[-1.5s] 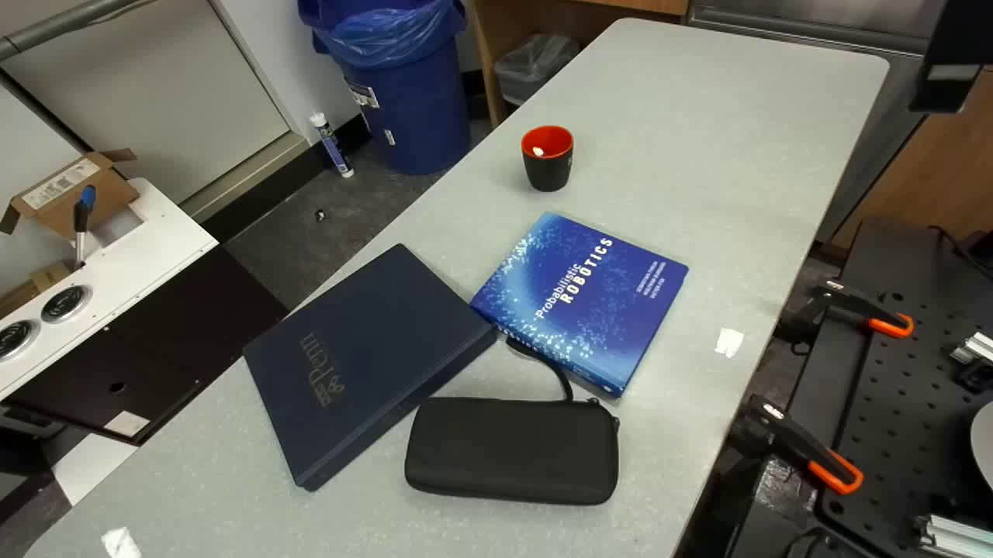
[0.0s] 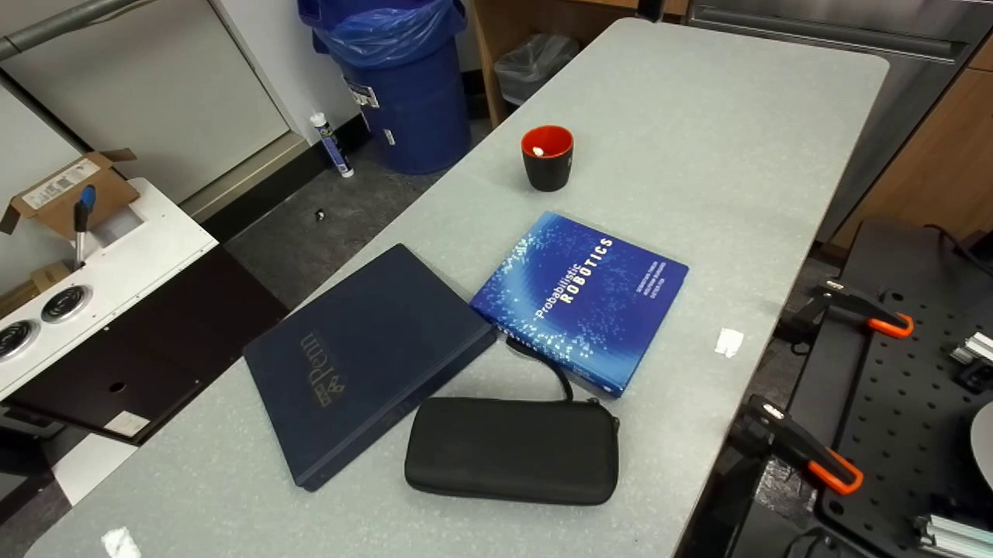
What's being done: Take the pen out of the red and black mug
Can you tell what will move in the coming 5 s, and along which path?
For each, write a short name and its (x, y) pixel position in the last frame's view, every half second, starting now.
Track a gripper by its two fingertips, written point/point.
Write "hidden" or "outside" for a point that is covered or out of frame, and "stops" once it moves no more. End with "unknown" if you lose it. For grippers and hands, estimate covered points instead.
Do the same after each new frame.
gripper: outside/(651, 10) outside/(625, 28) (608, 60)/(554, 103) (567, 107)/(520, 144) (566, 110)/(520, 147) (574, 128)/(529, 161) (566, 137)/(525, 163) (552, 144)/(536, 155) (546, 144)/(541, 147) (538, 121)/(532, 126) (508, 149)/(502, 155)

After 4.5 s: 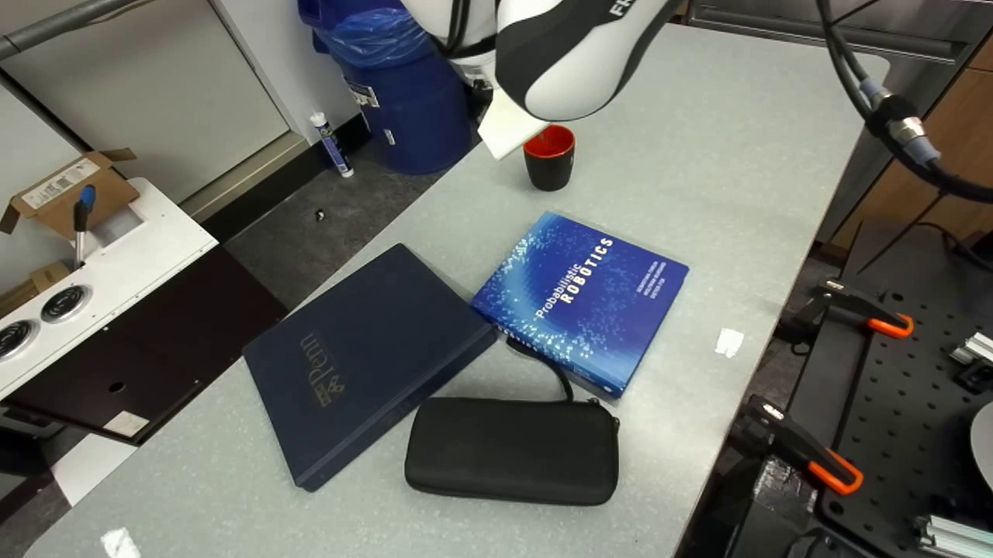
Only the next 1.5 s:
gripper: (537, 121)/(531, 125) (507, 153)/(500, 158) (508, 185)/(502, 189) (504, 207)/(499, 211)

